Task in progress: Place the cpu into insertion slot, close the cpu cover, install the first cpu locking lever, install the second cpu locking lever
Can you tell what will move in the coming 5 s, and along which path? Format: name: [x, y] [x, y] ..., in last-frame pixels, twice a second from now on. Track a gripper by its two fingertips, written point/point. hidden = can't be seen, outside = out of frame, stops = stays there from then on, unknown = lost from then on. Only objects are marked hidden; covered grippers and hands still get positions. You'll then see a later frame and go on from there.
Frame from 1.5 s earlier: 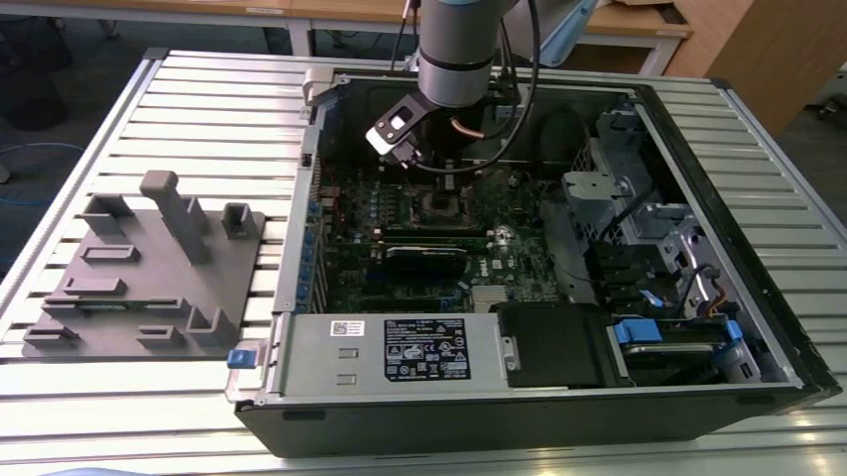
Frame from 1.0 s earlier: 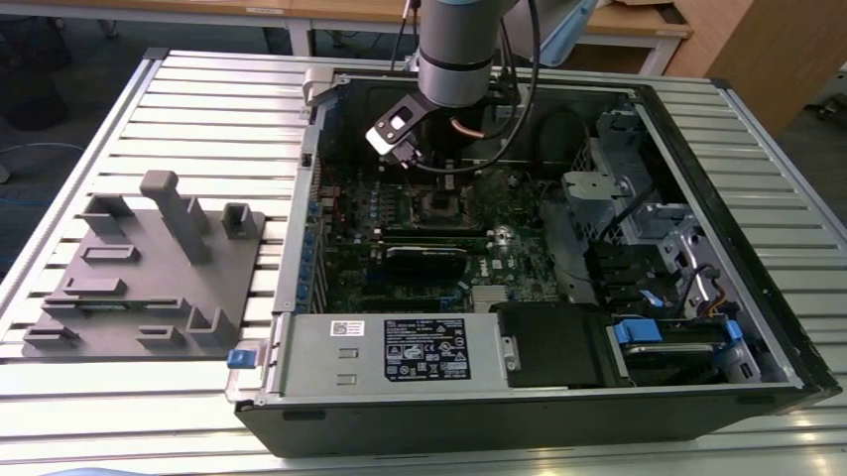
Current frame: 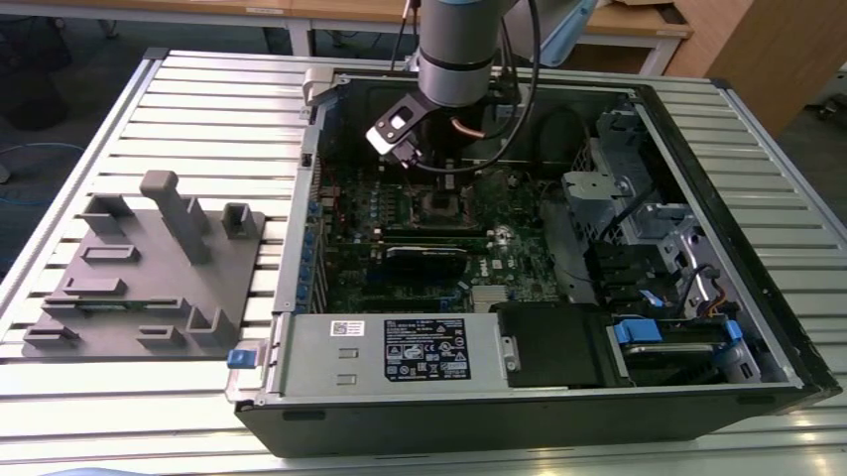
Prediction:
gripper: [442, 207]/[442, 207] [442, 203]/[442, 203] [443, 199]/[443, 199] [443, 197]/[443, 196] [444, 193]/[444, 193] [444, 192]/[444, 192] [444, 191]/[444, 191] stops

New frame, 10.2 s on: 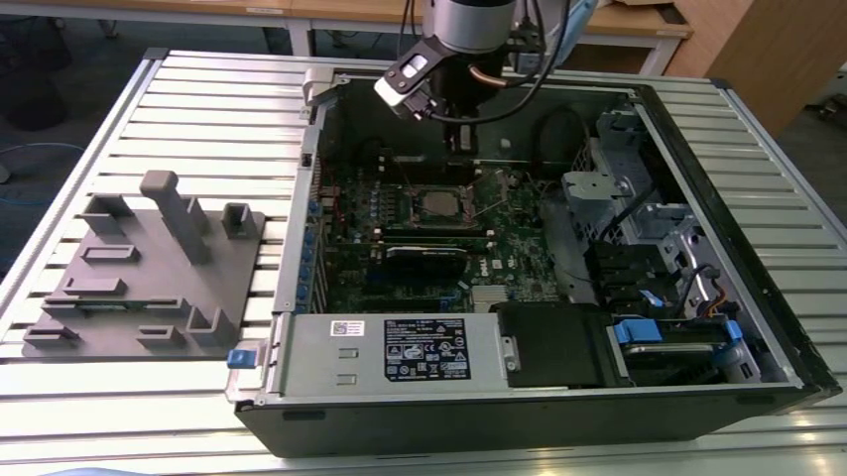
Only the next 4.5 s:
gripper: [453, 178]/[453, 177] [457, 178]/[457, 178] [460, 178]/[460, 178] [463, 178]/[463, 178] [464, 178]/[463, 178] [467, 179]/[467, 178] [475, 179]/[475, 178] [483, 179]/[483, 178] [490, 179]/[490, 179] [496, 179]/[496, 179]

